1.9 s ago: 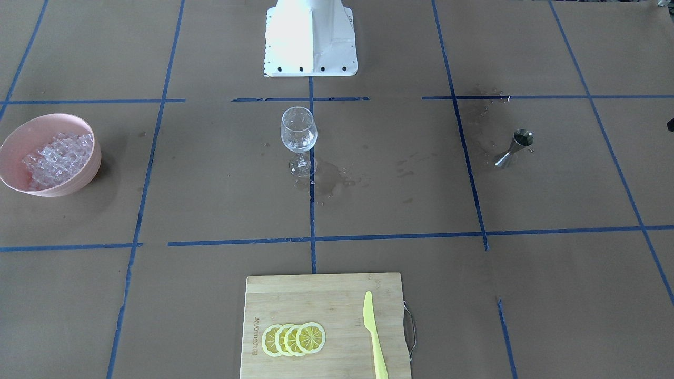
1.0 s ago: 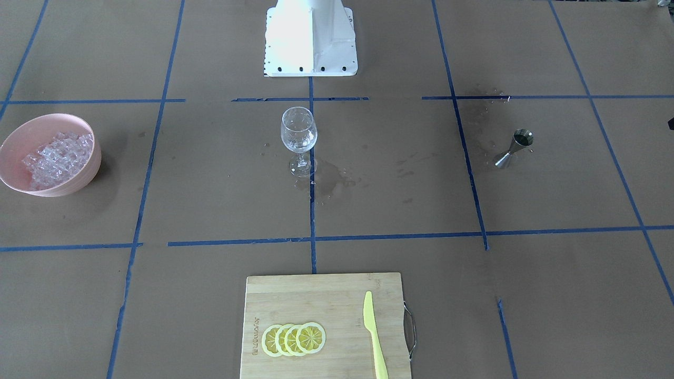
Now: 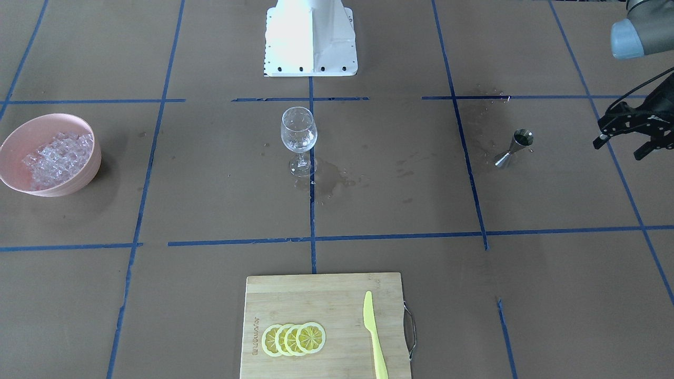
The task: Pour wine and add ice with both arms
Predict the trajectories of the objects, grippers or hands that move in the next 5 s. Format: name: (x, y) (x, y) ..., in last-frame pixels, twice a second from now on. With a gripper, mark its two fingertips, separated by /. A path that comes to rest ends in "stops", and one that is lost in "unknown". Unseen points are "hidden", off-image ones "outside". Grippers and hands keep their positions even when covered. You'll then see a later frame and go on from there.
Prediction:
steel jigger: (515, 147) (515, 147) (515, 147) (515, 147) (515, 147) (515, 147) (515, 147) (515, 147) (516, 146) (517, 143) (500, 139)
robot's left gripper: (636, 156)/(598, 146) (599, 141)/(560, 130) (566, 128)/(529, 120) (530, 110)/(497, 105) (518, 117)/(487, 119) (539, 134)/(508, 138) (530, 143)/(498, 147) (532, 150)/(501, 155) (531, 156)/(505, 160) (523, 159)/(514, 160) (506, 152)/(497, 153)

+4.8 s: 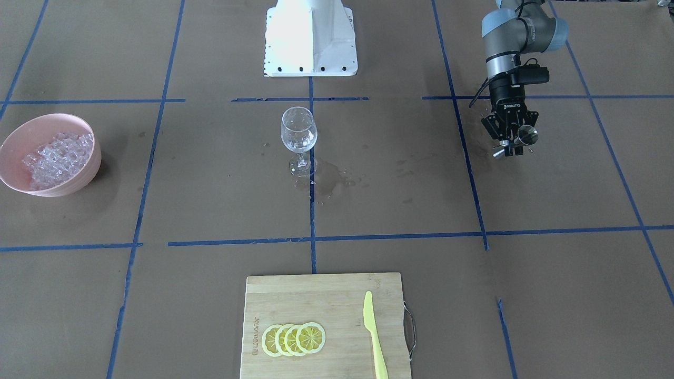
steel jigger: (517, 142) (472, 134) (435, 124) (400, 113) (371, 103) (352, 92) (336, 89) (330, 95) (328, 102) (327, 107) (325, 109)
robot's left gripper: (518, 155)/(509, 156) (474, 150)/(466, 149) (419, 141)/(410, 139) (390, 132)/(381, 130) (361, 118)/(351, 115) (345, 109)/(336, 107) (336, 108)/(327, 107) (333, 111)/(325, 111) (332, 118)/(326, 119) (333, 124)/(330, 126) (333, 126)/(331, 128)

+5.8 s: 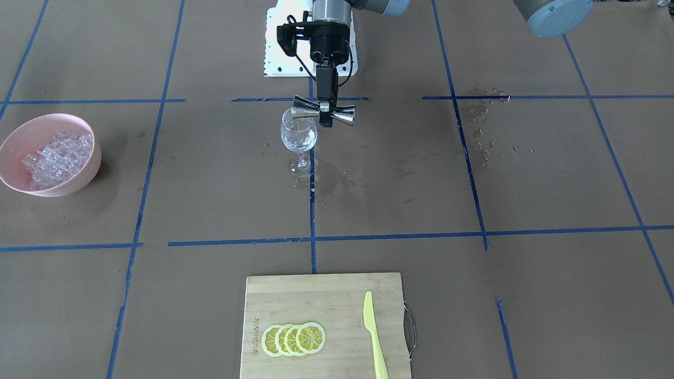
steel jigger: (322, 112) (345, 113) (368, 114) (390, 115) (431, 123) (472, 132) (513, 142) (537, 149) stops
robot's left gripper: (326, 126)/(327, 127) (329, 128)/(329, 129) (358, 130)/(352, 131) (399, 134)/(390, 134) (436, 140)/(425, 139) (480, 147)/(471, 147) (523, 157)/(515, 157) (542, 165)/(533, 166) (541, 167)/(533, 168) (535, 166)/(527, 167) (532, 165)/(525, 166)
robot's right gripper: outside outside outside outside (5, 135)/outside (12, 138)/outside stops

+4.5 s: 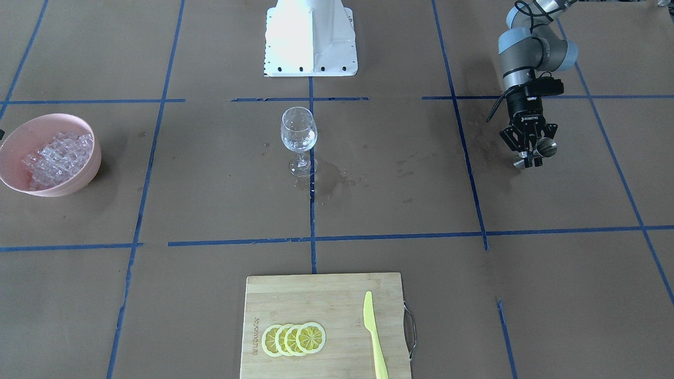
robot's left gripper: (535, 166)/(527, 167) (532, 165)/(524, 166) (530, 165)/(521, 166) (533, 162)/(510, 163) (542, 152)/(508, 152) (535, 137)/(501, 134) (546, 125)/(511, 119) (583, 126)/(546, 116) (584, 123)/(549, 109) (583, 118)/(549, 102) (590, 118)/(555, 102)
robot's right gripper: (10, 138)/outside (11, 137)/outside (11, 136)/outside (11, 136)/outside (11, 136)/outside (11, 136)/outside (35, 138)/(2, 147) (66, 141)/(31, 144) (76, 143)/(43, 142) (80, 152)/(54, 151) (67, 155)/(58, 155)

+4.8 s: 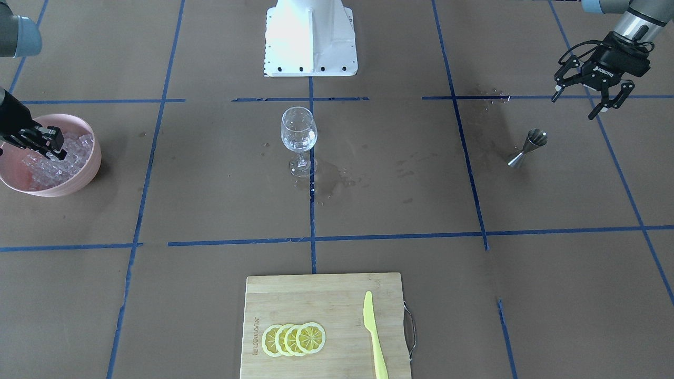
clear ice cube: (59, 157) (68, 148) (76, 140) (143, 127) (223, 114) (300, 103) (300, 117) (299, 132) (299, 138) stops
robot's left gripper: (587, 118)/(553, 102) (603, 119)/(568, 104) (625, 132)/(592, 119) (635, 153)/(601, 144) outside/(632, 169) outside/(656, 161) outside outside outside stops
robot's right gripper: (75, 155)/(56, 154) (62, 152)/(53, 152) (78, 140)/(69, 141) (156, 127)/(147, 128) (269, 107)/(260, 108) (314, 105)/(304, 105) (308, 109)/(298, 109) (305, 112)/(286, 110) (244, 120)/(207, 116) (111, 146)/(66, 145) outside

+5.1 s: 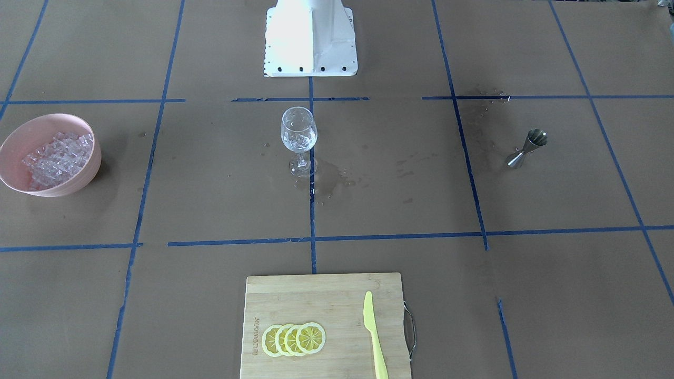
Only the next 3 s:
robot's left gripper: outside outside outside outside outside/(665, 119) stops

